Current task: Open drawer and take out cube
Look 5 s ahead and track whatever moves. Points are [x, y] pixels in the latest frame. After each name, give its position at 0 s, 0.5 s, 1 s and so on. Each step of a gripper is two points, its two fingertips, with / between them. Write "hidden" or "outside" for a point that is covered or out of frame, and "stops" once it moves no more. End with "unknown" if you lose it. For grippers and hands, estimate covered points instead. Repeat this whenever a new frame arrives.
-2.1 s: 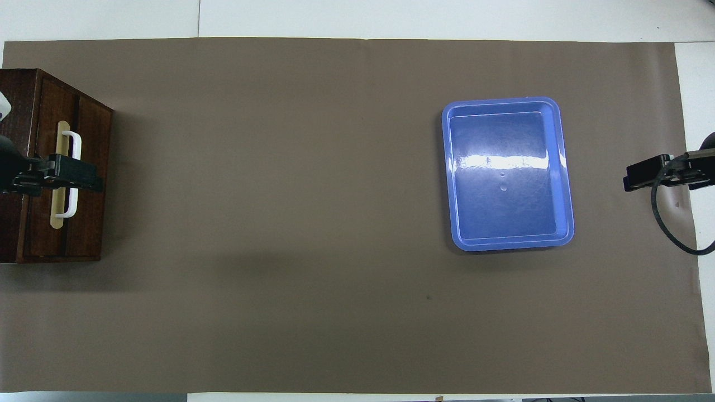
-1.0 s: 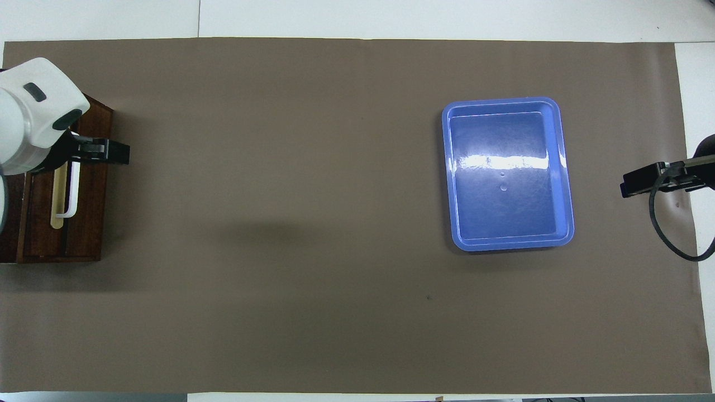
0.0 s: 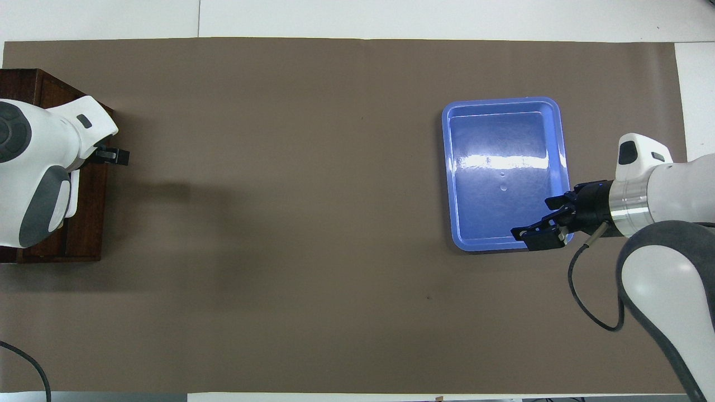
wooden drawer with white handle: [54, 172] [56, 172] [76, 171] [86, 171] stops
yellow cube: hidden hidden hidden hidden hidden [87, 194] [87, 194] [87, 194] [87, 193] [90, 189] [112, 175]
robot's left gripper: [113, 155]/[61, 148] [131, 162]/[82, 155] [190, 158]/[143, 153] [197, 158]/[151, 154] [194, 152]/[146, 149] [166, 119]/[115, 131] [54, 111]/[28, 157] [55, 154]/[49, 201] [72, 162]/[70, 208] [74, 174]/[74, 201] [14, 150]/[13, 182]
robot's right gripper: [544, 204]/[514, 233] [489, 189]/[478, 229] [440, 192]/[437, 237] [402, 199]/[403, 247] [356, 202]/[362, 249] [312, 195]/[314, 242] [278, 197]/[276, 244] [281, 196]/[280, 243] [284, 196]/[286, 243] [285, 192]/[288, 239] [290, 187]/[292, 234]

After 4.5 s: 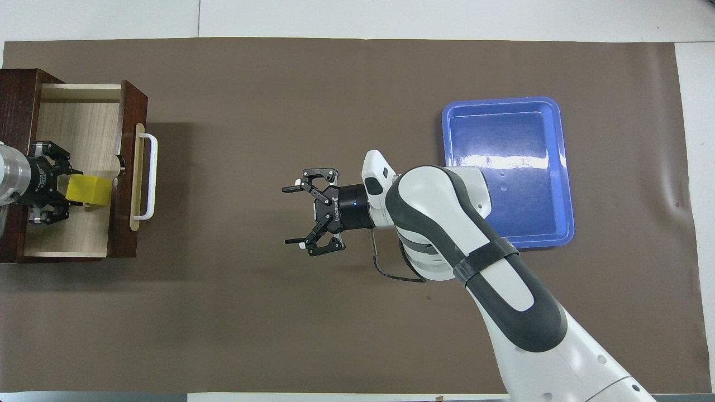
yellow cube: [88, 190] [110, 176] [137, 169] [190, 200] [210, 201] [223, 200] [229, 203] [229, 203] [228, 202] [231, 198] [234, 194]
robot's left gripper: [74, 174]/[74, 201] [19, 152]/[18, 183] [128, 150]/[129, 181] [173, 184]/[175, 214] [200, 180]/[205, 209] [205, 182]/[210, 211] [212, 189]/[216, 217] [212, 189]/[216, 217] [212, 188]/[216, 216] [207, 178]/[214, 221] [146, 157]/[150, 206]
robot's right gripper: [285, 192]/[288, 239] [290, 187]/[292, 234] [275, 197]/[281, 244] [259, 191]/[265, 238] [241, 192]/[241, 239] [239, 185]/[238, 233] [234, 173]/[232, 222] [232, 177]/[230, 225] [225, 189]/[225, 218] [229, 186]/[229, 215] [231, 181]/[231, 210]

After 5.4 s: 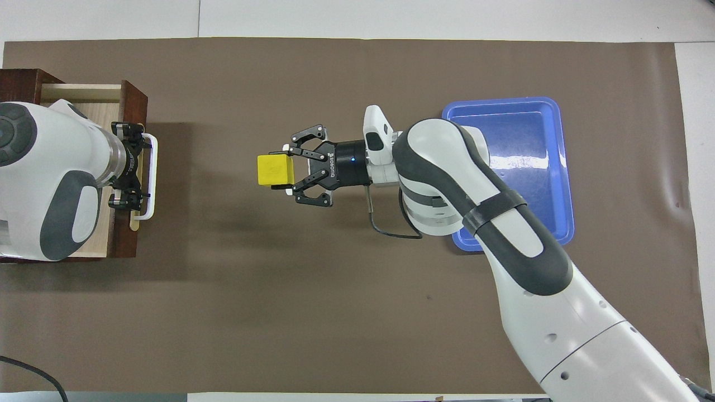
wooden drawer with white handle: [86, 171] [71, 172] [46, 172] [54, 173] stops
yellow cube: [276, 170] [386, 142] [470, 138] [481, 147] [476, 153] stops
robot's left gripper: [145, 147]/[144, 192] [116, 144]/[113, 189] [46, 145]/[42, 191] [104, 126]/[84, 173] [136, 162]/[84, 181] [114, 186]/[53, 193] [104, 184]/[43, 189] [98, 183]/[36, 189] stops
robot's right gripper: [270, 158]/[271, 186] [382, 132]/[383, 157] [465, 128]/[465, 152] [475, 137]/[475, 160] [471, 143]/[470, 165] [475, 133]/[475, 170] [473, 106]/[475, 149] [497, 88]/[497, 132] [548, 93]/[523, 134] [671, 163]/[610, 187] [701, 180]/[633, 189]

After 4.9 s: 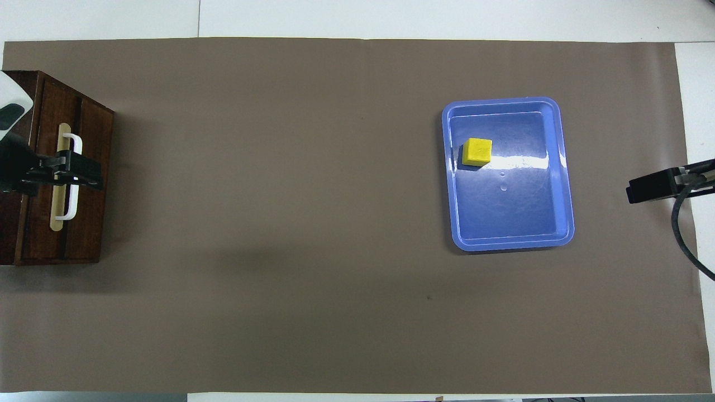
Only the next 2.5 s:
robot's right gripper: [704, 183]/[635, 194] [671, 176]/[608, 180] stops

